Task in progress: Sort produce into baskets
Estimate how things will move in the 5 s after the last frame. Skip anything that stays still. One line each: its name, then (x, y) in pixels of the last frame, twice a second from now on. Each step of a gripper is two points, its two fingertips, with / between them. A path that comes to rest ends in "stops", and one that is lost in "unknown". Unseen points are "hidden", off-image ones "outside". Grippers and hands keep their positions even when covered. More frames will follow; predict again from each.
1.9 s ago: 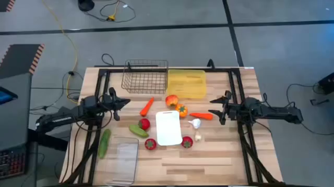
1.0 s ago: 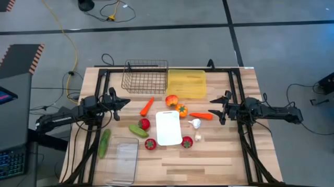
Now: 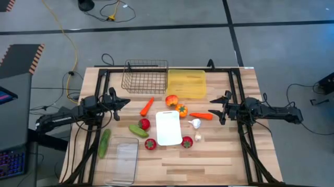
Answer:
light green cucumber: (138, 131) (138, 131) (138, 131) (138, 131) (138, 131) (138, 131) (138, 131) (138, 131) (138, 131) (138, 129) (139, 122)
robot's left gripper: (131, 101)/(131, 101) (130, 98)/(130, 99) (129, 94)/(131, 101) (132, 96)/(133, 105) (138, 105)/(137, 114) (142, 106)/(141, 115) (135, 112)/(134, 121) (134, 120)/(132, 129) (134, 125)/(131, 133) (133, 127)/(132, 131) (131, 116)/(129, 121)

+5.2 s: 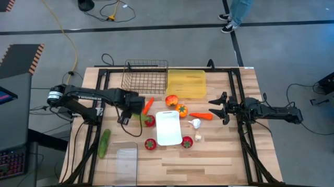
light green cucumber: (140, 117) (146, 79) (143, 77) (139, 83) (139, 87) stops
orange carrot: (202, 116) (202, 116) (202, 116) (202, 116) (202, 116) (202, 116) (202, 116) (202, 116) (199, 112) (196, 96) (193, 83)
robot's left gripper: (134, 107)/(132, 112) (138, 75)/(139, 81) (136, 69)/(137, 77) (135, 64)/(136, 73) (135, 63)/(140, 71) (142, 86)/(145, 93) (139, 94)/(143, 103) (138, 99)/(142, 107) (133, 102)/(138, 110) (133, 104)/(138, 112) (133, 105)/(138, 113)
robot's right gripper: (208, 109)/(208, 102) (208, 109)/(208, 102) (208, 106)/(209, 99) (209, 106)/(210, 98) (209, 107)/(210, 99) (205, 111)/(207, 104) (205, 118)/(206, 111) (204, 119)/(206, 113) (202, 116)/(203, 110) (198, 98)/(200, 92) (199, 87)/(201, 80)

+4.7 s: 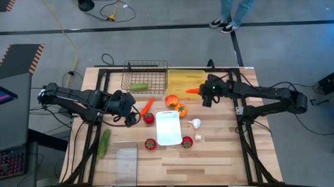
dark green cucumber: (104, 143) (104, 143) (104, 143) (104, 143) (104, 143) (104, 143) (104, 143) (105, 142) (107, 139) (110, 133) hidden
orange carrot: (198, 91) (190, 78) stops
robot's left gripper: (133, 105)/(138, 113) (130, 109)/(135, 117) (110, 121)/(119, 124) (104, 130)/(113, 133) (105, 131)/(114, 134) (103, 137)/(112, 140) (103, 136)/(111, 139) (106, 136)/(110, 138) (107, 131)/(111, 133) (111, 124)/(115, 126) (126, 109)/(130, 111)

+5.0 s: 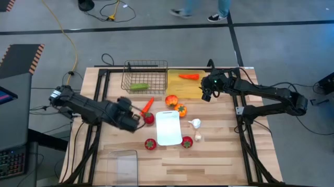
dark green cucumber: hidden hidden (147, 73) (150, 75) (152, 82) stops
robot's left gripper: (126, 109)/(130, 111) (143, 83)/(146, 86) (147, 65)/(151, 67) (144, 62)/(150, 66) stops
robot's right gripper: (199, 87)/(202, 81) (199, 87)/(202, 81) (199, 87)/(202, 81) (197, 92)/(199, 85) (196, 107)/(196, 99) (196, 122)/(196, 114) (196, 124)/(195, 116) (196, 125)/(195, 115) (196, 127)/(196, 117) (195, 129)/(195, 120) (196, 128)/(196, 120)

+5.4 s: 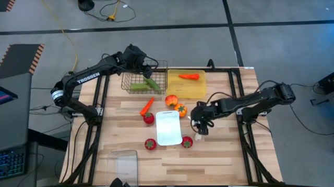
white garlic bulb: (195, 120) (186, 120) (177, 120) (168, 119) stops
robot's left gripper: (144, 62)/(151, 67) (144, 62)/(151, 67) (144, 62)/(151, 67) (144, 61)/(151, 67) (150, 71)/(154, 78) (150, 94)/(152, 103) (148, 115)/(150, 124) (147, 112)/(151, 121) (147, 104)/(152, 117) (147, 104)/(152, 118) (149, 109)/(151, 123)
robot's right gripper: (193, 126)/(193, 117) (177, 126)/(177, 117) (171, 127)/(170, 119) (171, 126)/(170, 115) (171, 127)/(171, 114) (172, 124)/(171, 111) stops

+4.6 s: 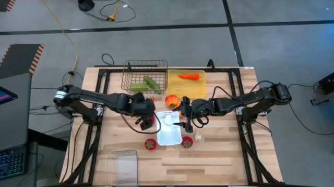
red tomato: (148, 118) (148, 118) (148, 118) (148, 118) (148, 118) hidden hidden hidden hidden (130, 163) (128, 164)
robot's left gripper: (148, 105)/(152, 119) (149, 110)/(151, 123) (150, 108)/(152, 121) (150, 109)/(152, 122) (149, 111)/(151, 123) (149, 111)/(150, 122) (149, 111)/(150, 119) (147, 112)/(150, 121) (138, 141)/(142, 150) (126, 158)/(133, 166) (124, 158)/(131, 166)

